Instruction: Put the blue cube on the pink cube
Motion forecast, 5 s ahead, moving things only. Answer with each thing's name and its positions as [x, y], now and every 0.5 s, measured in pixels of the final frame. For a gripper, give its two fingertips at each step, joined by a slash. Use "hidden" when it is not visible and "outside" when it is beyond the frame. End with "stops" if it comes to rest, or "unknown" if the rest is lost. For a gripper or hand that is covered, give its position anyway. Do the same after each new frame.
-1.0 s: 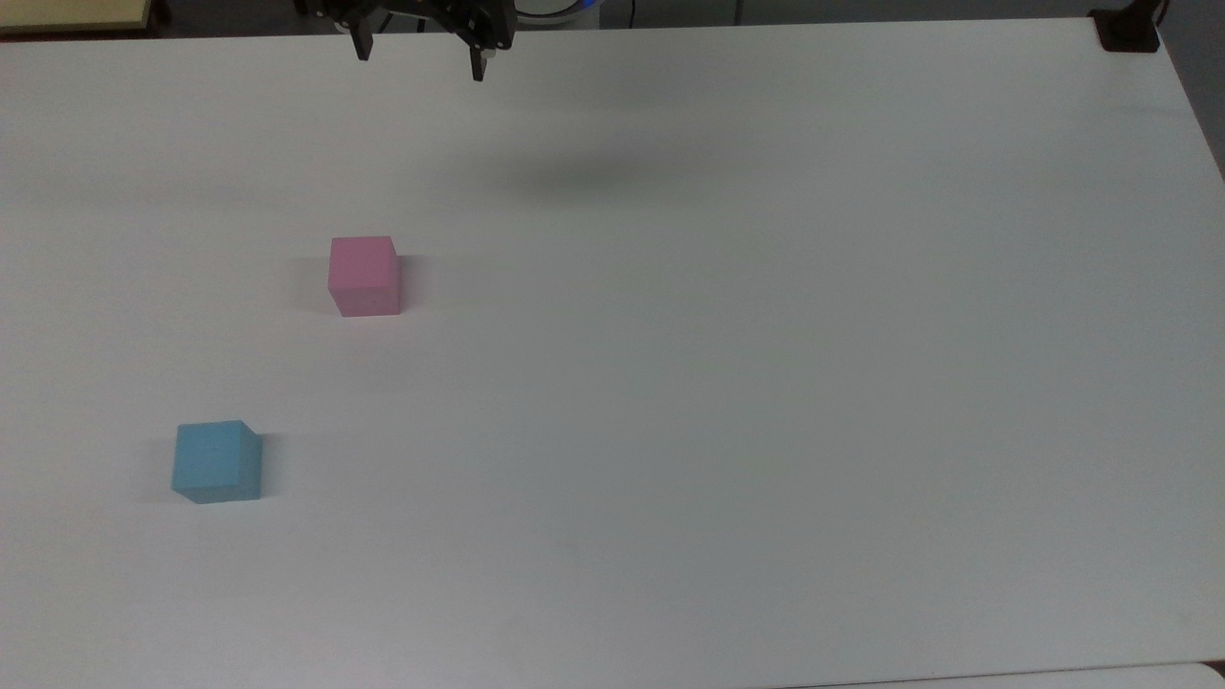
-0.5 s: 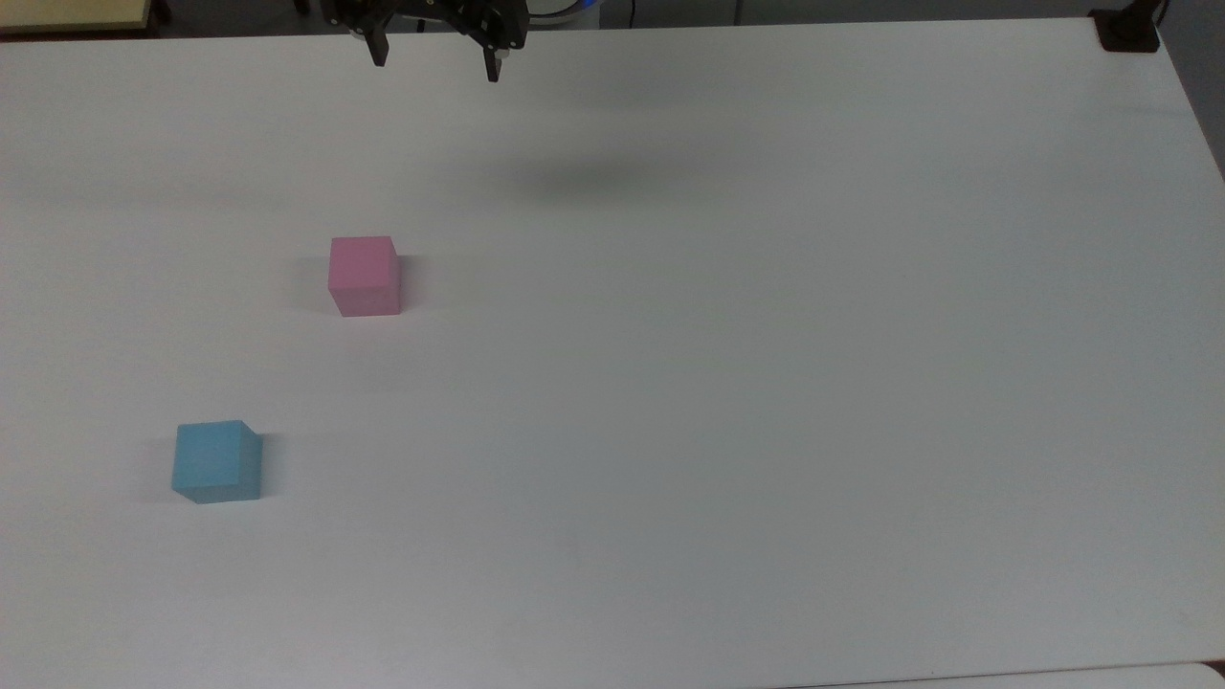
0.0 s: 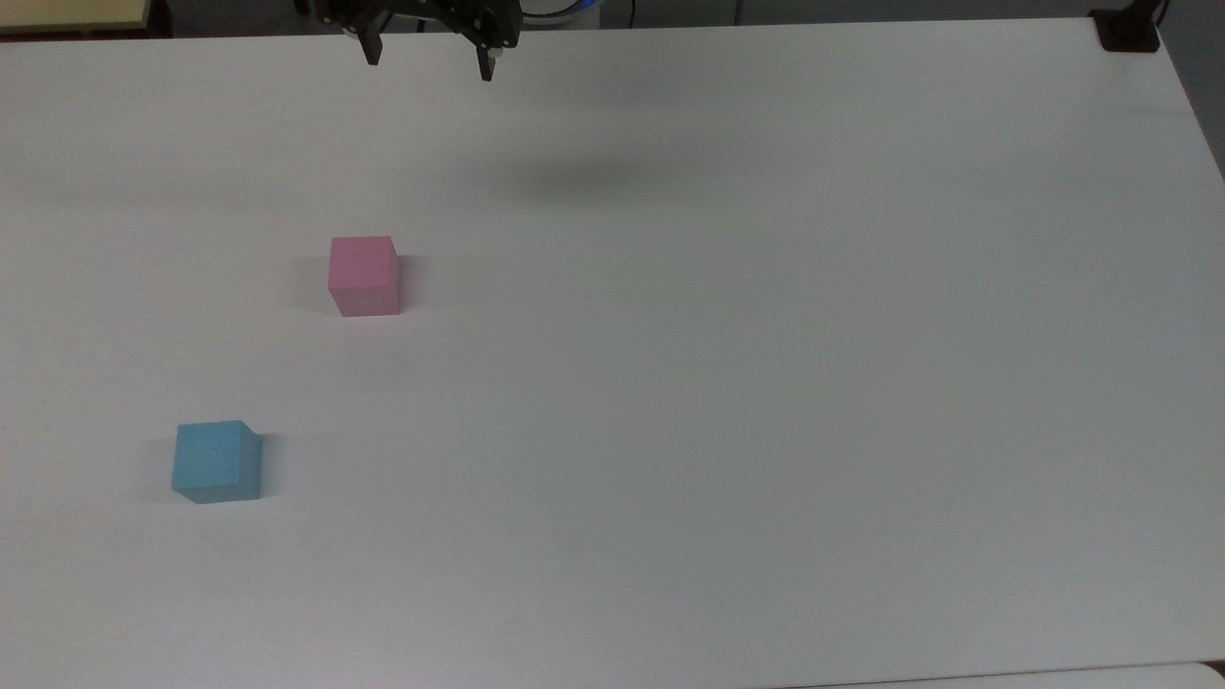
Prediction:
blue cube: [216, 461] [216, 461] [216, 461] [216, 461] [221, 468] [196, 438] [261, 264] [336, 237] [347, 240] stops
gripper: [380, 57]/[484, 73] [337, 104]/[442, 120] [168, 276]/[265, 302] [161, 418]/[251, 443] [172, 450]/[255, 470] [145, 439]/[207, 455] [225, 266]/[287, 276] [306, 239]/[361, 245] [320, 243]/[374, 248] [305, 232]/[393, 239] [345, 64]/[447, 78]

